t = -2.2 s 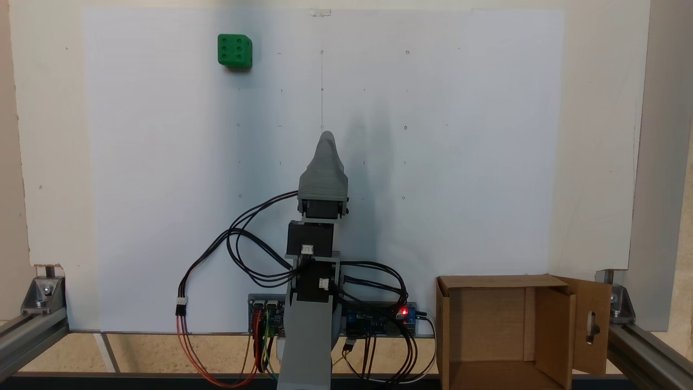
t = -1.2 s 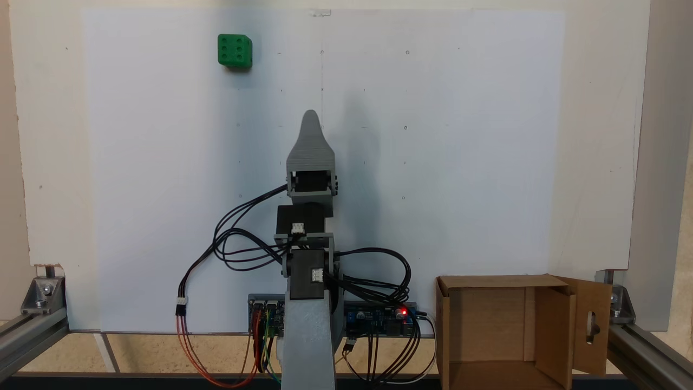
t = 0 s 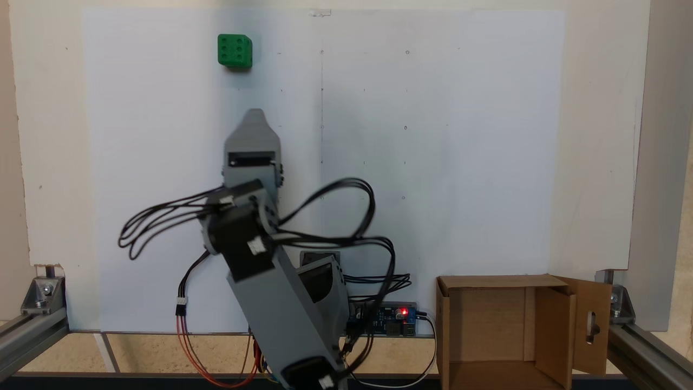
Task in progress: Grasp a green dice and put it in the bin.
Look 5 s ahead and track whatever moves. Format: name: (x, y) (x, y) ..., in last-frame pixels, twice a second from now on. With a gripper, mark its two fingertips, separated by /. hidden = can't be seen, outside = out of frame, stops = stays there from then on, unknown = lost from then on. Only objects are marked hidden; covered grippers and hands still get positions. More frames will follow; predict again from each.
gripper: (230, 75)/(238, 123) (189, 24)/(194, 80) outside/(158, 50) outside/(154, 36) outside/(185, 28) outside/(193, 24) outside/(197, 23) outside/(203, 24) outside/(213, 27) outside/(216, 26) outside/(218, 27)

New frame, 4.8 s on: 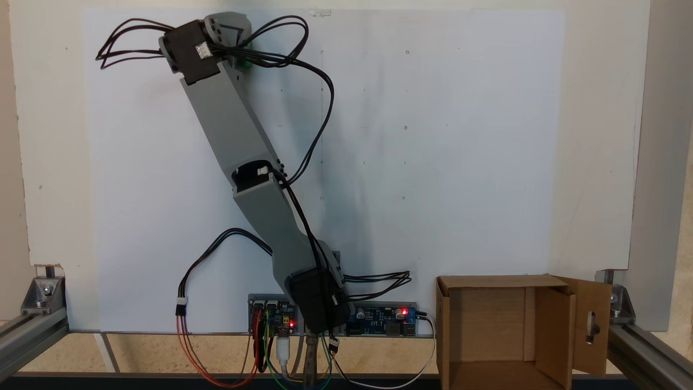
green dice: (235, 52) (235, 52) (235, 55) (232, 59) hidden hidden (445, 216) (494, 312) (503, 321) (512, 331) (513, 333)
gripper: outside/(217, 26) outside/(220, 28) (222, 1)/(221, 26) (223, 4)/(222, 29) (197, 2)/(197, 31) (369, 60)/(351, 79) (535, 198)/(508, 206) (583, 346)/(553, 346) (554, 353)/(530, 354) (586, 357)/(539, 357) (631, 241)/(566, 244)

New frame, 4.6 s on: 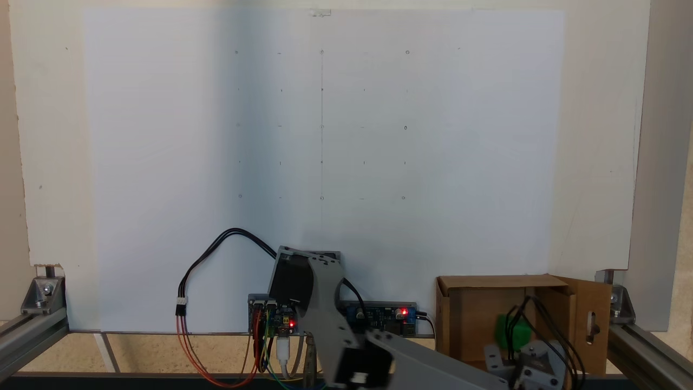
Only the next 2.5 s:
gripper: (609, 370)/(555, 368) (596, 182)/(536, 195) (309, 39)/(308, 83) (308, 96)/(308, 121) (316, 115)/(316, 126) (313, 155)/(313, 143)

